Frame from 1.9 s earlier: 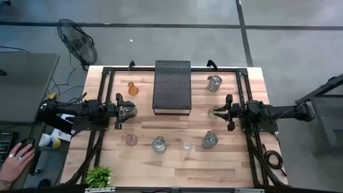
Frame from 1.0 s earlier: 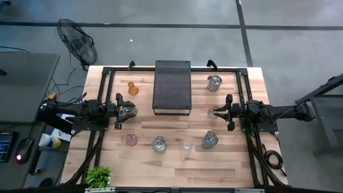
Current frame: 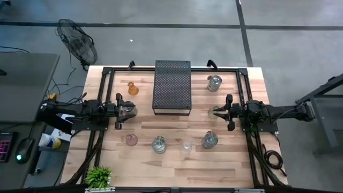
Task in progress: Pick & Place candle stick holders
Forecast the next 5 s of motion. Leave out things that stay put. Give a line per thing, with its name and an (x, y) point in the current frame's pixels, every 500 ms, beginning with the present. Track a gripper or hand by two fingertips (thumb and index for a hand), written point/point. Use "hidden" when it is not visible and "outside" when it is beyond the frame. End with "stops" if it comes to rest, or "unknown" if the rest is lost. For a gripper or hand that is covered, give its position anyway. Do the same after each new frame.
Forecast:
robot's right gripper: (213, 114)/(213, 111) (213, 114)/(213, 111) (213, 114)/(213, 111) (213, 114)/(213, 111) (214, 105)/(214, 103) (220, 93)/(221, 91) (226, 78)/(228, 76) (227, 71)/(229, 69) (227, 73)/(230, 72) (222, 73)/(227, 71) (216, 68)/(219, 64)

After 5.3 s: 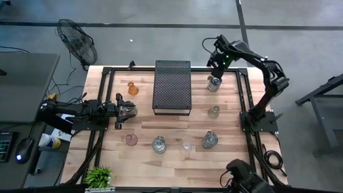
clear glass holder with silver top: (214, 83) (214, 83) (214, 83) (214, 83) (214, 83) (214, 82) (214, 82) (214, 82) (214, 84) (213, 80) (208, 74)
robot's right gripper: (216, 73)/(218, 69) (217, 74)/(219, 70) (217, 77)/(220, 74) (216, 77)/(219, 73) (216, 79)/(219, 75) (216, 78)/(218, 74) (216, 77)/(217, 75) (218, 76)/(218, 75) (218, 77)/(218, 77) (217, 73)/(217, 73) (213, 64)/(213, 64)

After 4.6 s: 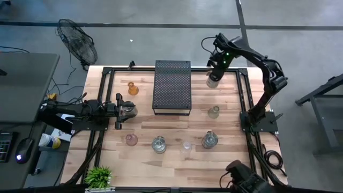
clear glass holder with silver top: (213, 79) (206, 72) (200, 68) (193, 64) (187, 65) (183, 66) stops
robot's right gripper: (217, 72)/(217, 72) (211, 62)/(211, 62) (200, 59)/(200, 59) (196, 56)/(196, 56) (189, 55)/(189, 55) (185, 56)/(185, 56) (185, 57)/(185, 57) stops

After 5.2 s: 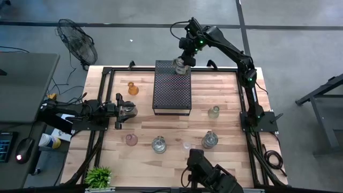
robot's right gripper: (183, 56)/(183, 56) (184, 55)/(184, 55) (185, 54)/(185, 54) (185, 54)/(185, 54) (185, 54)/(185, 54) (185, 54)/(186, 51) (190, 47)/(191, 43) (198, 53)/(200, 50) (201, 70)/(202, 66) (206, 84)/(207, 80) (211, 90)/(212, 87)

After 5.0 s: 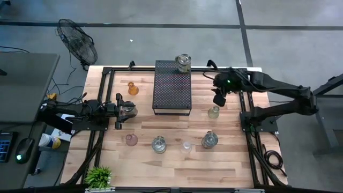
robot's left gripper: (136, 107)/(136, 115) (136, 107)/(136, 115) (136, 107)/(136, 115) (136, 107)/(136, 115) (130, 94)/(133, 102) (125, 94)/(130, 99) (115, 100)/(122, 102) (116, 103)/(123, 105) (120, 105)/(126, 107) (121, 107)/(125, 108) (120, 108)/(121, 108)

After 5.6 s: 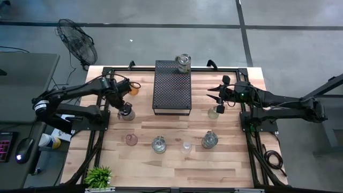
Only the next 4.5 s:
smoky gray glass holder: (127, 112) (132, 107) (138, 101) (143, 95) (150, 90) (157, 86) (162, 83) (163, 84) (163, 85) (166, 84)
human hand: outside outside outside outside outside (124, 191)/(120, 184) (129, 189)/(126, 182) (134, 187)/(131, 181) (140, 186)/(136, 180) (143, 187)/(139, 178)
robot's left gripper: (121, 107)/(121, 107) (125, 103)/(125, 103) (127, 97)/(127, 97) (137, 87)/(137, 87) (150, 81)/(150, 81) (157, 78)/(157, 78) (163, 76)/(163, 76) (165, 76)/(165, 76) (168, 77)/(168, 77) (172, 73)/(172, 74)

